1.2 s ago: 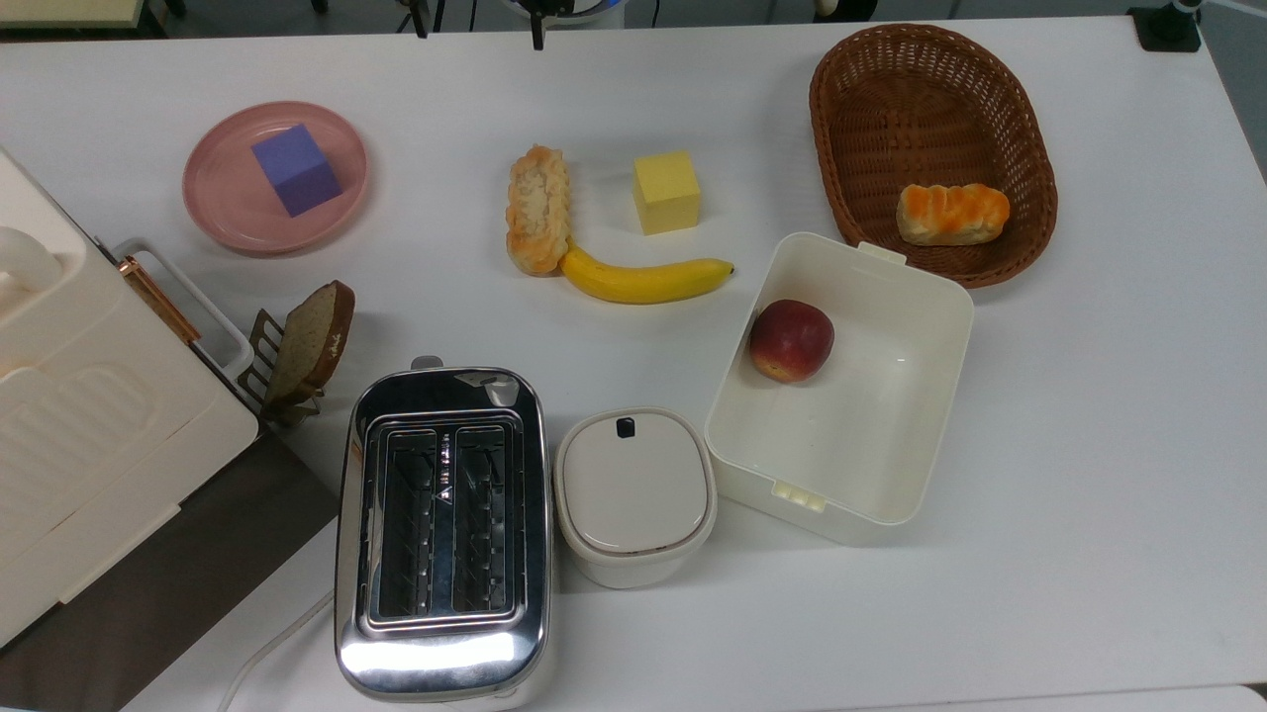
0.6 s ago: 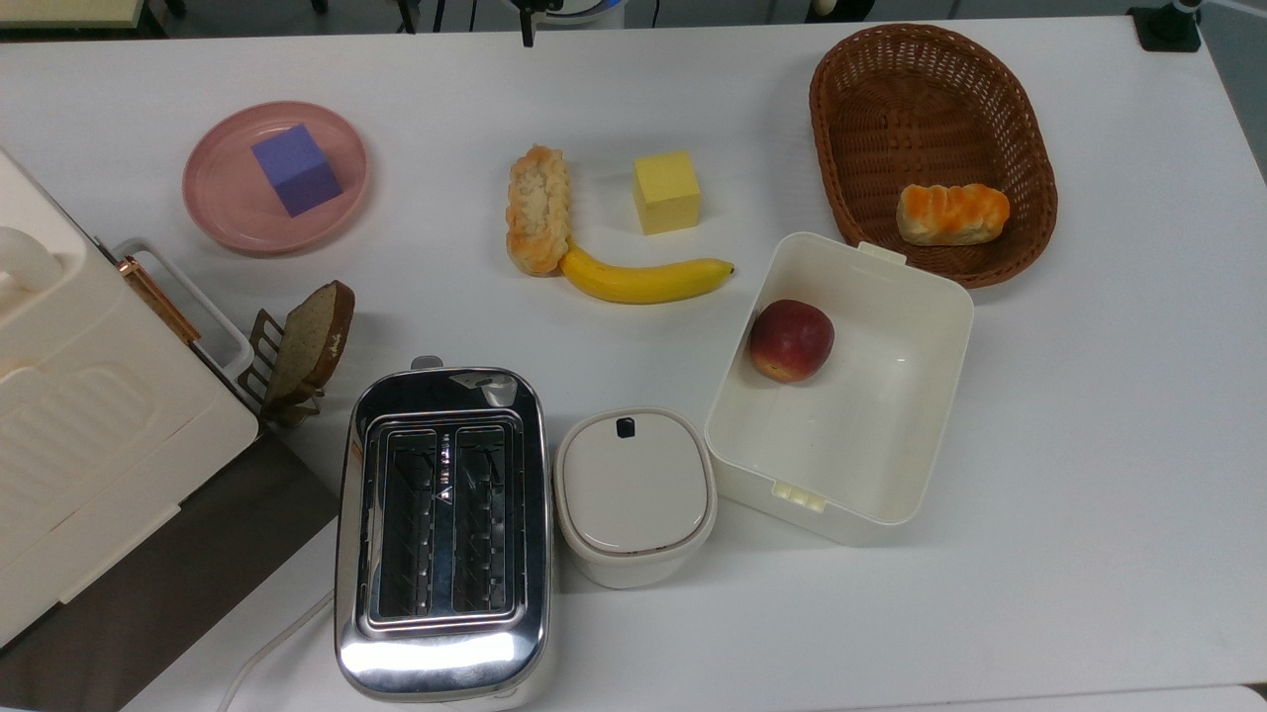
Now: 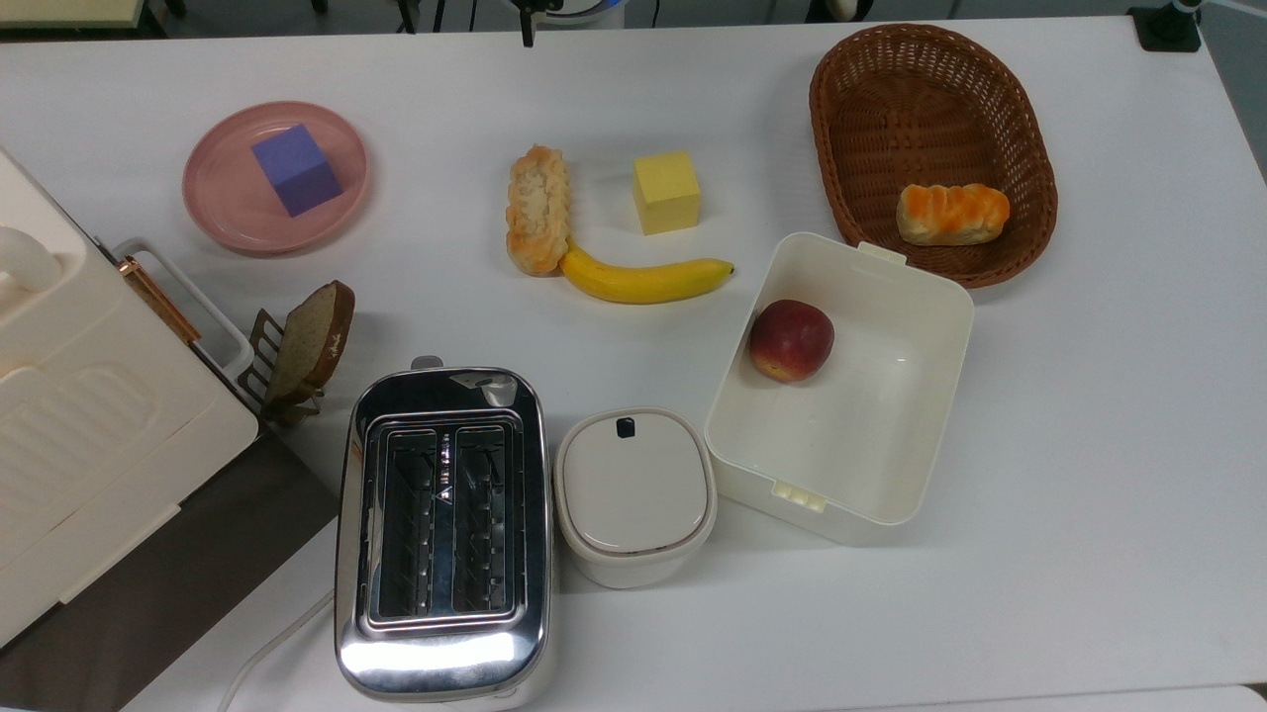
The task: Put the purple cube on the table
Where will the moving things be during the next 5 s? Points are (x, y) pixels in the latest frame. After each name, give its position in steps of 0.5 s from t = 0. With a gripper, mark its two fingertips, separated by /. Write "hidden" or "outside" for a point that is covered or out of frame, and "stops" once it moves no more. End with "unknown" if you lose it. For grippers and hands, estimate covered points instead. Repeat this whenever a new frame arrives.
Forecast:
purple cube: (297, 170) (297, 170) (297, 170) (297, 170) (297, 171) (291, 157) (285, 143) (285, 142) (285, 142) (285, 140) (348, 161)
robot gripper: (412, 34)/(529, 45) (406, 40)/(523, 52) (339, 79)/(451, 78) (261, 137)/(363, 120) (263, 209)/(349, 184) (275, 203)/(318, 191) (264, 173)/(289, 168) (235, 150)/(295, 137) (228, 135)/(312, 116) (245, 131)/(318, 121) (315, 146)/(376, 146)

